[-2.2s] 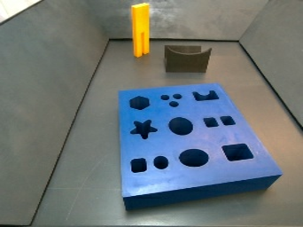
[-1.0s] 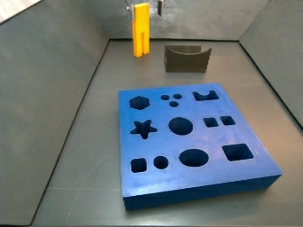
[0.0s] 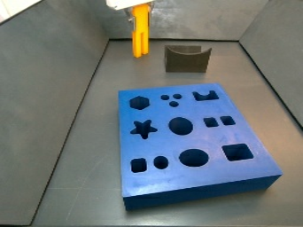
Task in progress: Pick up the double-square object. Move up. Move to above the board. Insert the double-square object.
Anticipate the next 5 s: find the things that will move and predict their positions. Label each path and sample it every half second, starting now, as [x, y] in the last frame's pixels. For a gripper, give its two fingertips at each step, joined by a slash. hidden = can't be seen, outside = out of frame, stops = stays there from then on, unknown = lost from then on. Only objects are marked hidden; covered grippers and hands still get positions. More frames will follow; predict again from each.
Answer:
yellow double-square peg: [141, 31] [140, 30] [140, 26] [140, 19] [147, 11] [157, 5] [158, 1] hidden hidden [151, 1] [146, 4]
gripper: [146, 27]/[137, 30] [146, 26]/[137, 29] [145, 23]/[136, 26] [145, 13]/[137, 16] outside/[142, 2] outside outside outside outside outside outside

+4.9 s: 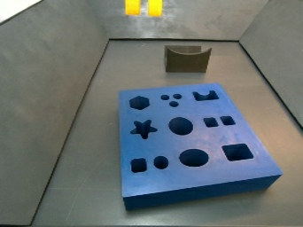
yellow double-square peg: [143, 4] [155, 6] [168, 9] [185, 11] [203, 15] [218, 20] [233, 26] [239, 40] [239, 53] [238, 65] [236, 76]
gripper: outside outside outside outside outside outside outside [257, 27]/[230, 29] [261, 45]/[236, 48] [250, 68]/[227, 71] [247, 76]/[225, 79]

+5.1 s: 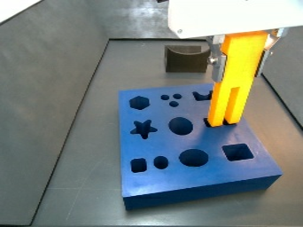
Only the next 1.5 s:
yellow double-square peg: [236, 78] [232, 78] [229, 81] [228, 94]
gripper: [247, 76]/[225, 79] [244, 76]/[222, 79] [241, 78]/[219, 81] [239, 92]/[218, 95]

